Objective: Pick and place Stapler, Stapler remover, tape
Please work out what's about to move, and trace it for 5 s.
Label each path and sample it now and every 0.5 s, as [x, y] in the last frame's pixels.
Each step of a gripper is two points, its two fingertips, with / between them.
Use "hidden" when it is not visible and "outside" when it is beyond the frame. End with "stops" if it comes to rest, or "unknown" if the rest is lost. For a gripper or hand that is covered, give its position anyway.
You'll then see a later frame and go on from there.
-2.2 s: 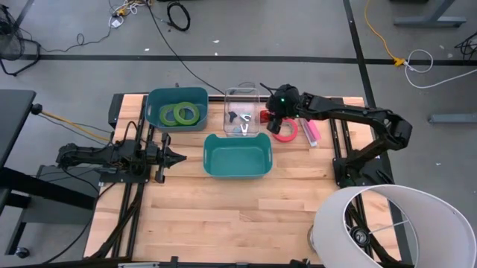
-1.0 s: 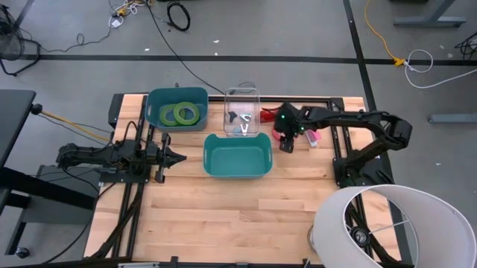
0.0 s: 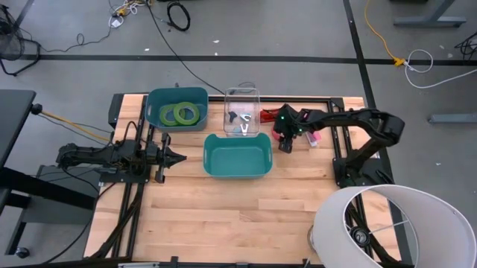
pink tape roll: [285, 130] [285, 130] [285, 130] [283, 128] [278, 121] [268, 111] [263, 98] [259, 104] [259, 103] [258, 100] [257, 99]
robot's left gripper: [186, 158]/[186, 158] [186, 158]/[186, 158] [186, 158]/[186, 158] [186, 158]/[186, 158] [186, 158]/[186, 158] [186, 158]/[186, 158] [186, 158]/[186, 158] [184, 151]/[184, 151] [181, 146]/[181, 146] [189, 135]/[189, 135] [203, 113]/[203, 115]
robot's right gripper: [279, 141]/[281, 133] [280, 142]/[282, 135] [280, 141]/[281, 137] [278, 139]/[279, 135] [273, 133]/[275, 129] [262, 125]/[263, 121] [259, 111]/[260, 107] [256, 118]/[256, 114] [254, 115]/[255, 111] stops

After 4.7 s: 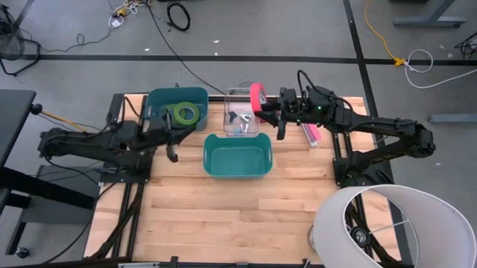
pink tape roll: [258, 99] [256, 99] [256, 99] [256, 99] [256, 99] [255, 101] [255, 102] [255, 102] [253, 103] [251, 105] [249, 106]
robot's left gripper: [195, 129]/[195, 129] [209, 106]/[212, 112] [228, 93]/[234, 106] [241, 93]/[247, 106] [245, 86]/[250, 100] [249, 87]/[253, 101] [249, 87]/[253, 100] [250, 89]/[253, 99] stops

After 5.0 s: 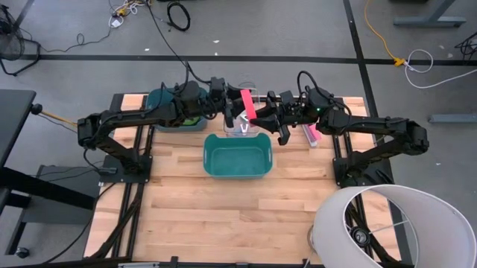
pink tape roll: [249, 106] [249, 105] [249, 104] [249, 105] [249, 106] [239, 107] [225, 106] [203, 102] [189, 101] [186, 106] [184, 107]
robot's left gripper: [251, 92]/[253, 101] [250, 90]/[253, 100] [251, 92]/[252, 97] [251, 93]/[252, 97] [251, 93]/[252, 97] [241, 90]/[242, 94] [225, 97]/[227, 101] [196, 97]/[200, 99] [175, 94]/[179, 96] [172, 94]/[182, 96] [171, 94]/[184, 97]
robot's right gripper: [249, 120]/[248, 116] [249, 118]/[248, 114] [249, 119]/[248, 114] [249, 119]/[248, 113] [252, 120]/[250, 110] [258, 118]/[256, 109] stops

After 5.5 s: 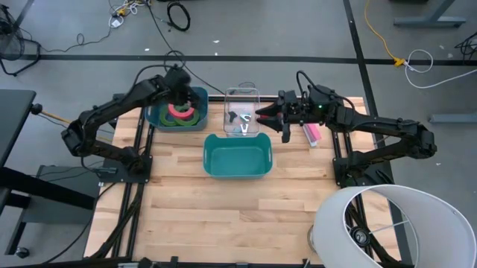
robot's left gripper: [188, 96]/[199, 100] [215, 97]/[223, 104] stops
robot's right gripper: [256, 120]/[256, 113] [260, 123]/[262, 116] [263, 118]/[268, 110] [281, 120]/[290, 111] [293, 127]/[303, 120] [302, 125]/[312, 120] [306, 125]/[319, 119] [304, 132]/[316, 125] [305, 133]/[315, 127] stops

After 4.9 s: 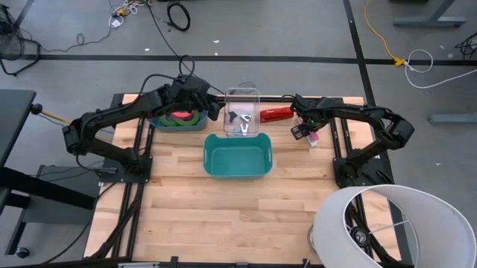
pink and white stapler: [308, 129] [308, 123] [305, 115] [281, 112] [269, 116] [256, 133] [245, 147] [237, 149] [239, 154] [242, 160] [246, 166]
robot's left gripper: [217, 97]/[225, 104] [217, 97]/[225, 104] [217, 97]/[225, 104] [218, 98]/[226, 105] [221, 101]/[226, 109] [220, 114]/[221, 120] [220, 118]/[220, 124] [220, 117]/[221, 123] [212, 117]/[212, 123] [203, 114]/[202, 119] [203, 114]/[203, 119]
robot's right gripper: [306, 132]/[312, 129] [306, 127]/[311, 125] [303, 120]/[308, 118] [282, 116]/[284, 112] [273, 123]/[274, 118] [261, 139]/[261, 133] [252, 154]/[252, 148] [243, 153]/[243, 147] [246, 157]/[246, 151] [248, 164]/[248, 158] [251, 169]/[251, 164]

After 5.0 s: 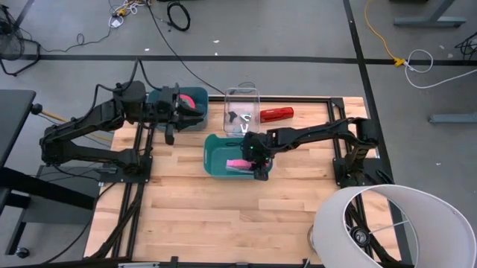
robot's right gripper: [251, 169]/[251, 164] [252, 172]/[251, 162] [250, 166]/[251, 156] [258, 143]/[260, 133] [269, 130]/[272, 120] [282, 124]/[283, 114] [280, 118]/[282, 108] [281, 120]/[283, 107] [279, 118]/[282, 105] [279, 121]/[281, 109] [279, 118]/[280, 109]

